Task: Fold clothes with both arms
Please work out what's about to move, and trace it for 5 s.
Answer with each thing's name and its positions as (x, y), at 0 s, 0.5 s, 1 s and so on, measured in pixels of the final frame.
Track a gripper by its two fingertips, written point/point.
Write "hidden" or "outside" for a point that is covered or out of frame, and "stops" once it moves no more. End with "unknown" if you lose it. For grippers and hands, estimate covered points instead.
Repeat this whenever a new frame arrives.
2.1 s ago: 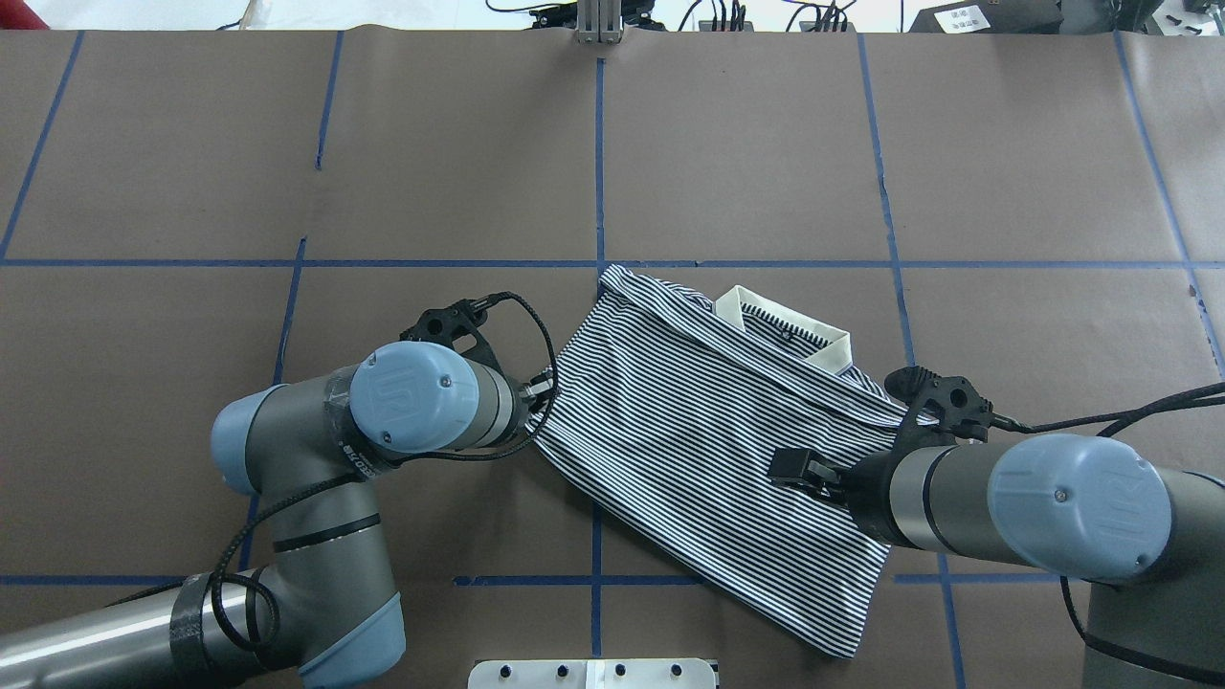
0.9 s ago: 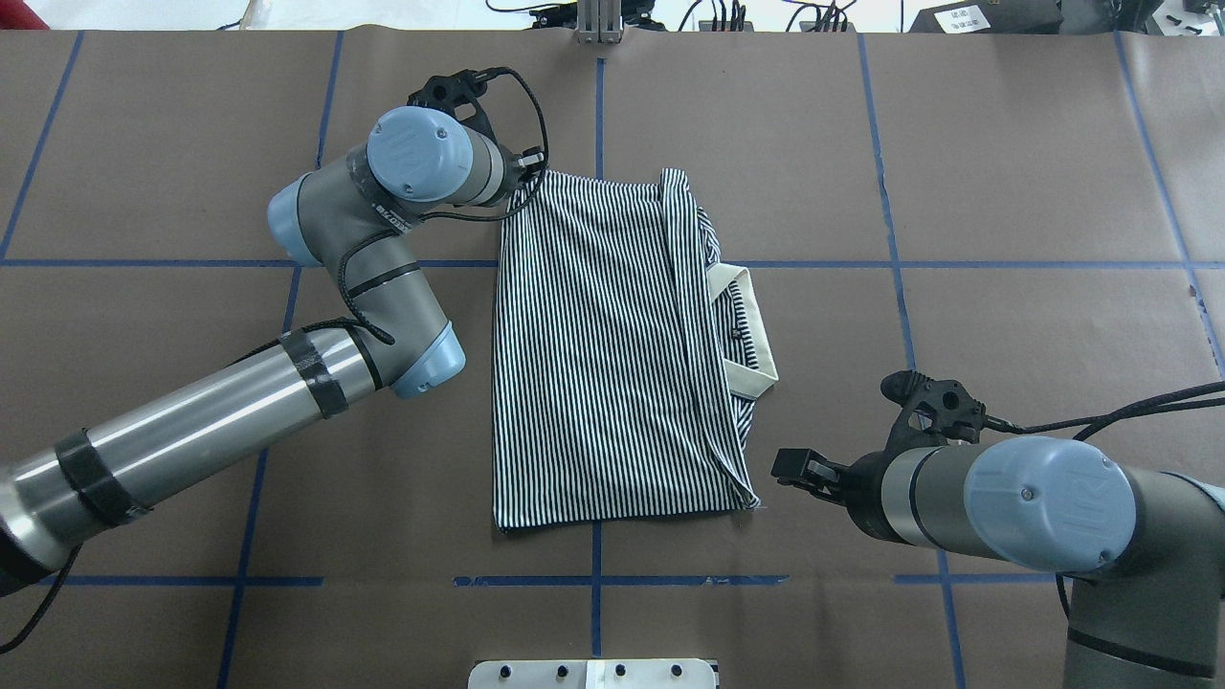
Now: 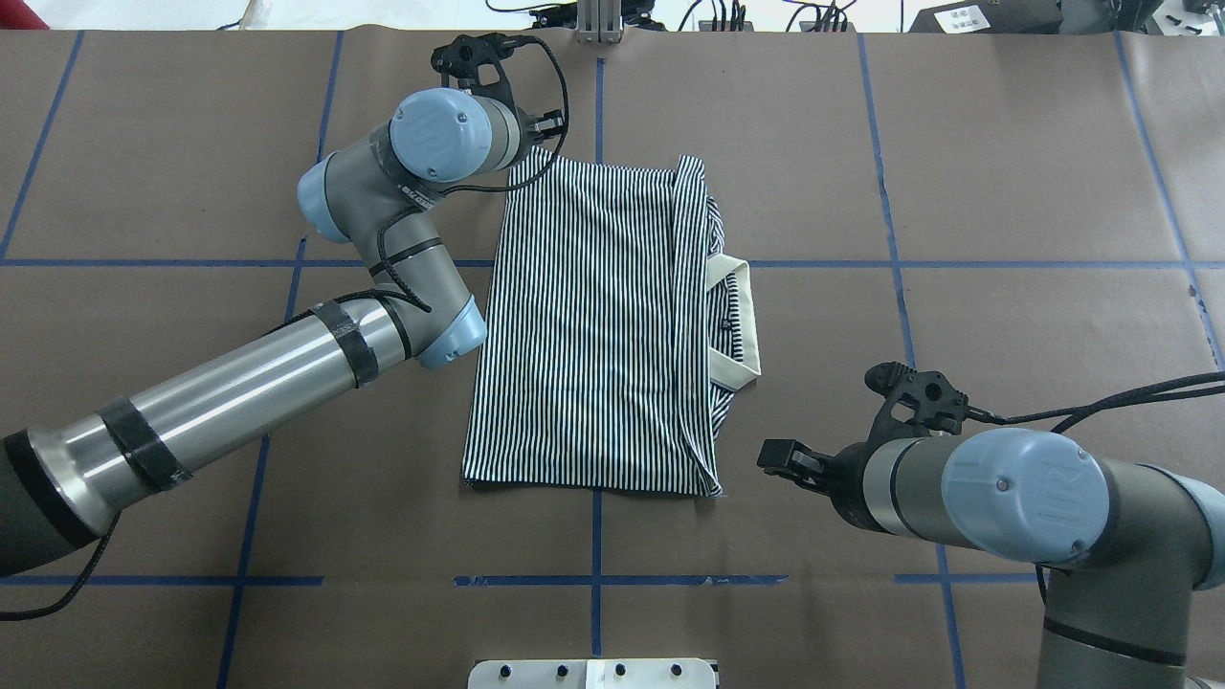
robot's left gripper: (510, 139)/(548, 130) (483, 142)/(545, 132) (459, 168)/(524, 165) (449, 176)/(514, 176) stops
robot's right gripper: (771, 466)/(843, 498) (744, 457)/(816, 484) (699, 453)/(771, 472) (687, 458)/(761, 470) (696, 465)/(769, 473) (710, 458)/(784, 464) (737, 455)/(812, 458) (690, 431)/(765, 432) (675, 421)/(735, 419) (677, 424)/(718, 422) (692, 427)/(708, 426)

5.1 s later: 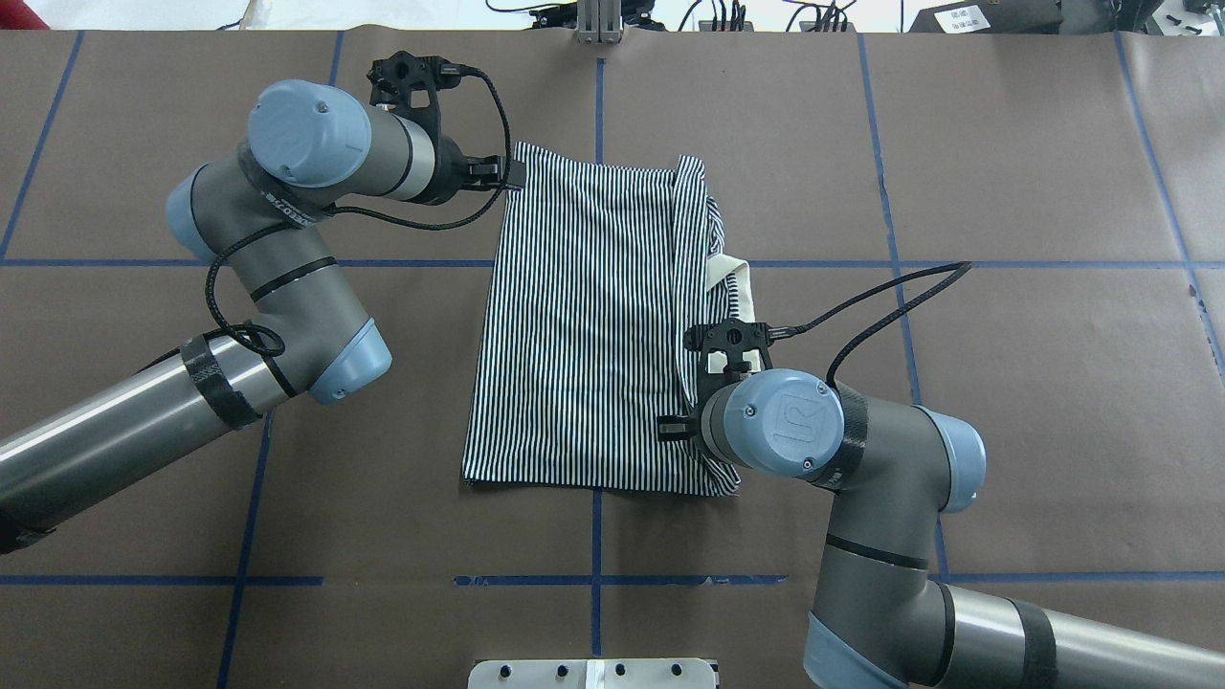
robot's right gripper: (693, 427)/(707, 427) (693, 431)/(707, 430) (688, 435)/(708, 434) (694, 439)/(705, 438) (710, 431)/(710, 431) (738, 436)/(738, 436) (752, 438)/(754, 438) (731, 395)/(788, 394) (706, 340)/(777, 336) stops

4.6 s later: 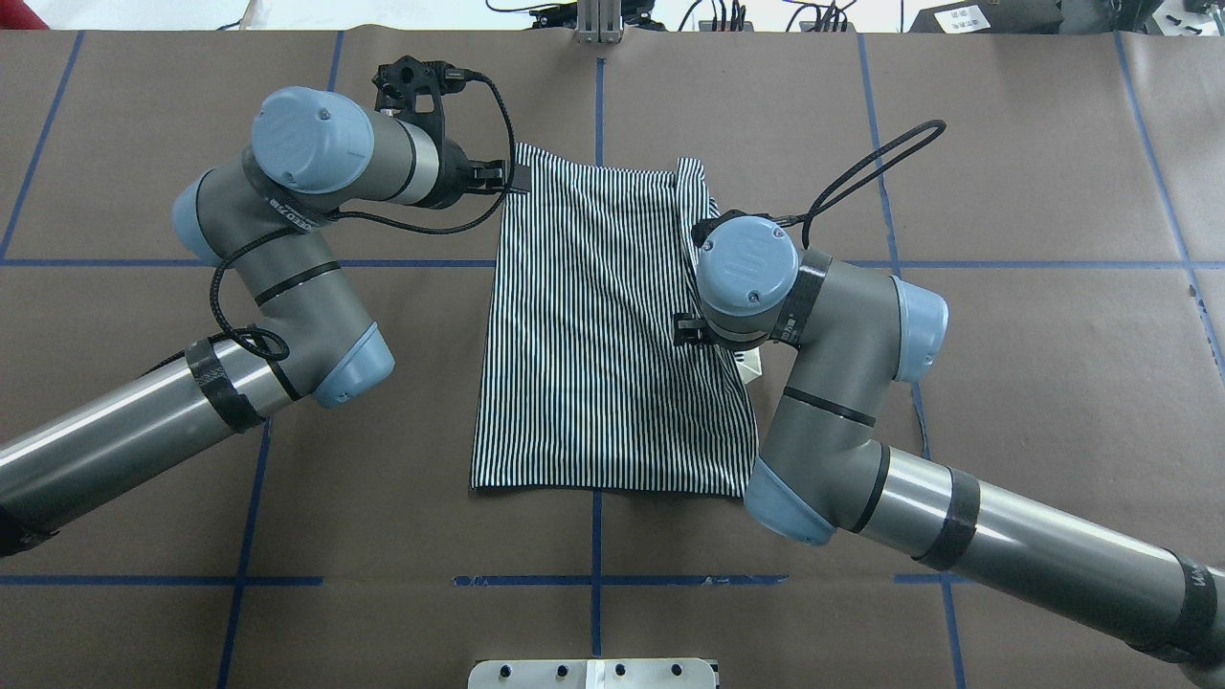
robot's right gripper: (702, 341)/(771, 335) (707, 347)/(776, 342) (760, 330)/(829, 322) (779, 291)/(850, 282) (724, 248)/(791, 239) (693, 232)/(759, 223) (680, 245)/(744, 236) (686, 253)/(751, 243) (723, 235)/(787, 221) (762, 208)/(827, 191) (737, 197)/(805, 186)

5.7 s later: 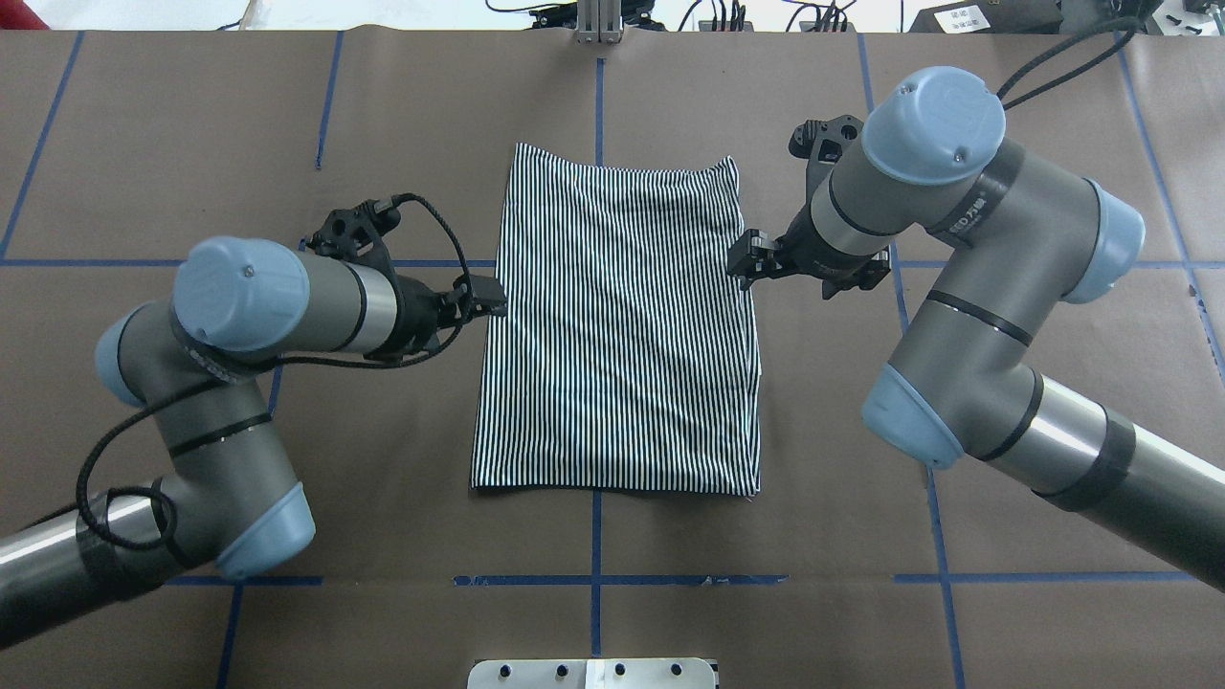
robot's left gripper: (445, 342)/(506, 311) (467, 456)/(534, 423) (456, 473)/(523, 441) (452, 475)/(519, 443) (451, 479)/(517, 448) (460, 478)/(516, 452) (480, 480)/(506, 468) (493, 471)/(496, 470) stops
robot's right gripper: (744, 283)/(820, 291) (736, 318)/(813, 331) (735, 322)/(811, 335) (735, 323)/(811, 335) (735, 323)/(812, 336) (735, 323)/(811, 336) (736, 324)/(812, 337) (740, 326)/(816, 339) (710, 359)/(783, 388) (667, 414)/(724, 466) (668, 426)/(714, 483)

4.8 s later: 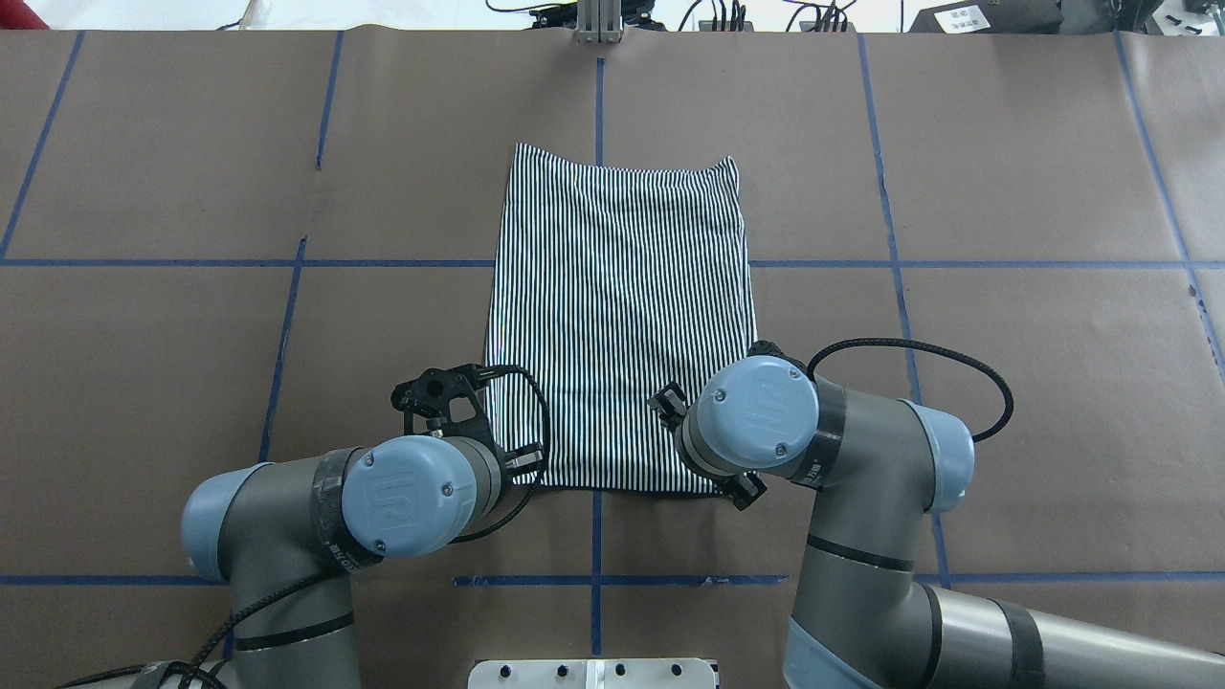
striped shirt with cream collar: (620, 329) (620, 329) (620, 329) (620, 329) (620, 329) (620, 329) (620, 329) (622, 332) (625, 335) (626, 342) (625, 398)
robot's left gripper: (500, 467)/(503, 466) (501, 466)/(504, 465) (501, 468)/(504, 467) (502, 468)/(505, 467) (503, 468)/(505, 467) (503, 468)/(506, 467) (502, 468)/(505, 467) (503, 467)/(506, 466) (503, 467)/(506, 466) (506, 468)/(509, 467) (504, 534)/(507, 533)
robot's right gripper: (669, 424)/(719, 481) (670, 429)/(716, 486) (672, 442)/(719, 499) (665, 439)/(712, 496) (665, 439)/(711, 495) (666, 439)/(712, 495) (670, 445)/(707, 491) (676, 455)/(697, 481) (681, 464)/(684, 468) (678, 464)/(680, 468) (680, 533)/(684, 537)

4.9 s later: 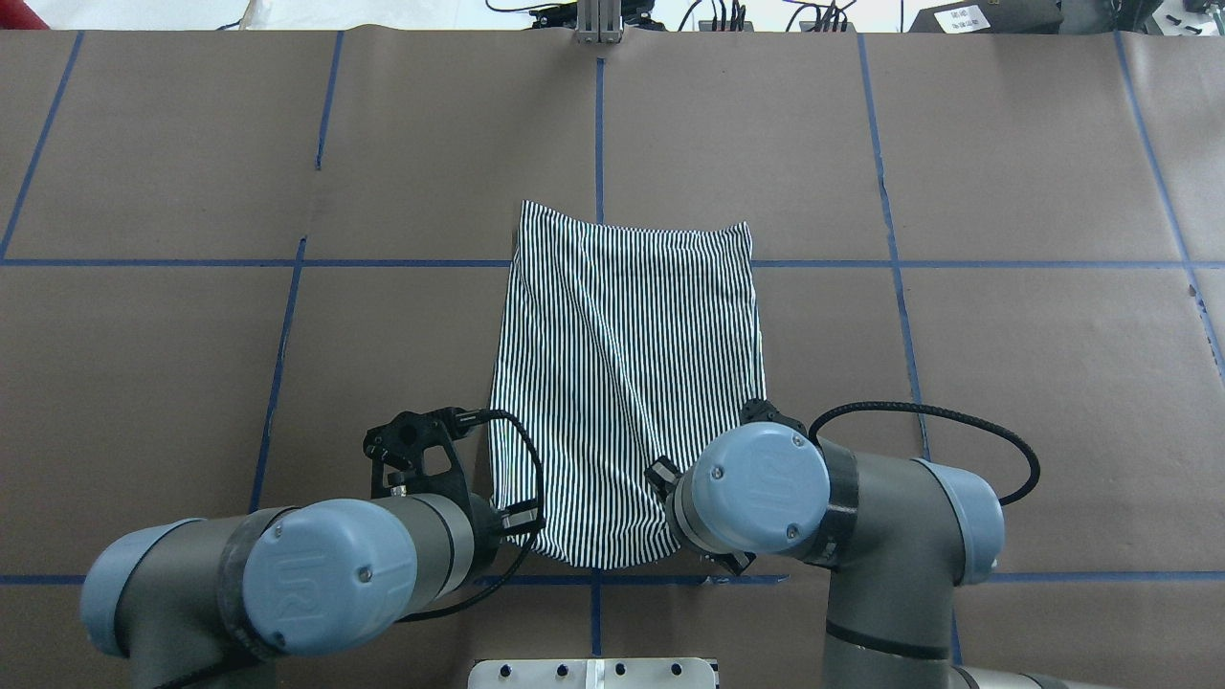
striped shirt with cream collar: (626, 390) (624, 425) (627, 394) (630, 362) (632, 344) stops
robot's left gripper: (505, 518)/(508, 517) (503, 569)/(506, 568) (534, 444)/(537, 443) (492, 219)/(516, 210) (425, 169)/(490, 150) (420, 185)/(486, 167) (405, 189)/(471, 173) (401, 189)/(466, 174) (404, 187)/(470, 172) (408, 185)/(473, 170) (361, 161)/(427, 150)
robot's right gripper: (682, 518)/(685, 522) (675, 554)/(678, 558) (687, 453)/(691, 456) (700, 269)/(716, 282) (699, 180)/(752, 221) (725, 174)/(786, 209) (672, 280)/(738, 303) (679, 332)/(747, 337) (713, 320)/(782, 316) (787, 269)/(857, 255) (895, 212)/(972, 196)

